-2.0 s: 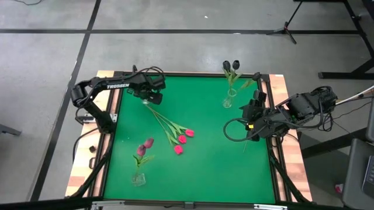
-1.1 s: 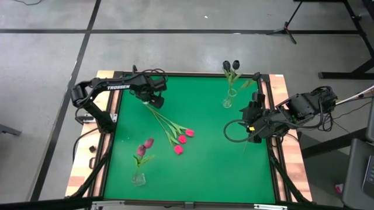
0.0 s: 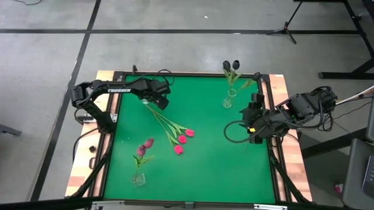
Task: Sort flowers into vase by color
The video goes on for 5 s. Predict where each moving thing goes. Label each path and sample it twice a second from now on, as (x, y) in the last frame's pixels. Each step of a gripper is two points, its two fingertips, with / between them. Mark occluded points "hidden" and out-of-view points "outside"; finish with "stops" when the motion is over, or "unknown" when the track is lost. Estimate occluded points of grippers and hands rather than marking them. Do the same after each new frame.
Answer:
small clear glass vase: (149, 94) (149, 94) (149, 94) (149, 94) (150, 94) (150, 95) (146, 98) (142, 103) (147, 113) (151, 107) (152, 102)
robot's left gripper: (151, 95)/(157, 99) (154, 97)/(161, 102) (142, 99)/(152, 103) (142, 98)/(152, 102) (144, 99)/(151, 101) (146, 103)/(152, 104) (139, 105)/(145, 107) (136, 108)/(143, 110) (145, 120)/(153, 118) (149, 114)/(155, 109) (152, 107)/(157, 101)

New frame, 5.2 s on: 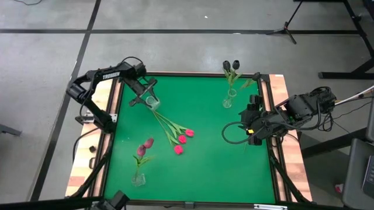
small clear glass vase: (153, 103) (157, 103) (159, 103) (162, 100) stops
robot's left gripper: (153, 107)/(158, 102) (157, 105)/(162, 99) (159, 109)/(164, 104) (162, 102)/(167, 95) (165, 83)/(168, 76) (162, 88)/(163, 86) (148, 94)/(152, 100) (145, 109)/(149, 115) (156, 113)/(159, 120) (160, 118)/(161, 125) (162, 123)/(161, 130)
robot's right gripper: (238, 126)/(239, 115) (238, 126)/(239, 115) (238, 126)/(239, 115) (239, 126)/(239, 115) (238, 127)/(239, 115) (226, 134)/(226, 122) (224, 140)/(224, 129) stops

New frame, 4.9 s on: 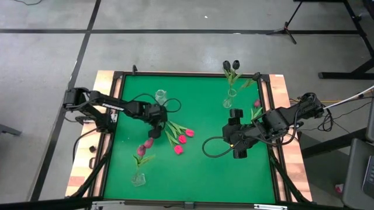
bright pink tulip: (168, 132) (168, 132) (168, 132) (168, 132) (168, 127) (176, 112) (174, 96) (166, 80) (160, 66) (159, 69) (159, 72)
bright pink tulip: (172, 123) (172, 123) (172, 123) (172, 123) (169, 112) (167, 107) stops
robot's left gripper: (162, 121)/(162, 128) (163, 122)/(163, 128) (165, 124)/(164, 129) (164, 127)/(164, 132) (165, 129)/(165, 129) (174, 123)/(174, 123) (173, 90)/(173, 90) (167, 74)/(167, 74) (162, 73)/(162, 73) (161, 77)/(161, 77) (163, 79)/(163, 79)

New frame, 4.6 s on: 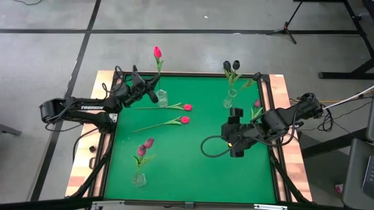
bright pink tulip: (158, 70) (159, 73) (160, 76) (161, 79) (162, 79) stops
robot's left gripper: (160, 76)/(160, 76) (162, 81)/(162, 81) (159, 83)/(159, 83) (162, 86)/(162, 86) (160, 86)/(162, 89) (159, 85)/(162, 88) (156, 85)/(159, 88) (153, 103)/(155, 105) (152, 106)/(155, 109) (152, 109)/(154, 113) (152, 105)/(154, 110)

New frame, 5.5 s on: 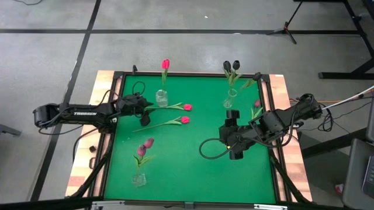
bright pink tulip: (167, 107) (167, 107) (167, 107) (167, 107) (167, 107) (169, 110) (177, 108) (178, 94) (166, 80) (163, 77) (161, 83)
robot's left gripper: (154, 105)/(155, 110) (155, 107)/(156, 112) (157, 104)/(158, 108) (157, 105)/(158, 110) (159, 107)/(160, 110) (160, 112)/(160, 112) (168, 115)/(168, 115) (175, 103)/(175, 103) (162, 84)/(162, 84) (162, 80)/(162, 80) (155, 96)/(155, 96)
robot's right gripper: (220, 140)/(220, 129) (220, 140)/(220, 129) (220, 140)/(220, 129) (220, 140)/(219, 129) (220, 140)/(219, 129) (220, 140)/(219, 129) (220, 140)/(219, 129) (220, 140)/(219, 129) (220, 140)/(219, 129) (218, 139)/(218, 128) (189, 121)/(190, 109)

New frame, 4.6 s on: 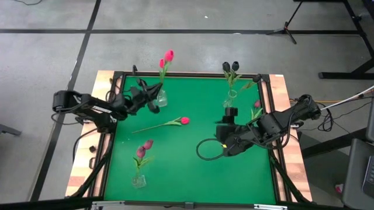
bright pink tulip: (163, 76) (161, 84) (158, 92) (155, 94) (155, 94) (155, 94) (156, 96) (159, 99) (162, 104) (167, 106) (169, 107)
robot's left gripper: (162, 83)/(162, 83) (155, 98)/(155, 98) (155, 101)/(155, 101) (156, 103)/(156, 103) (154, 105)/(154, 105) (155, 106)/(155, 106) (155, 106)/(155, 106) (157, 110)/(157, 110) (159, 114)/(159, 114) (163, 116)/(163, 116) (164, 115)/(164, 115)
robot's right gripper: (215, 135)/(216, 124) (183, 118)/(183, 106) (157, 114)/(158, 102) (166, 104)/(167, 92) (203, 112)/(201, 99) (218, 115)/(215, 104) (206, 116)/(205, 105) (190, 119)/(190, 109) (184, 115)/(184, 104) (175, 109)/(176, 99) (169, 114)/(169, 103)

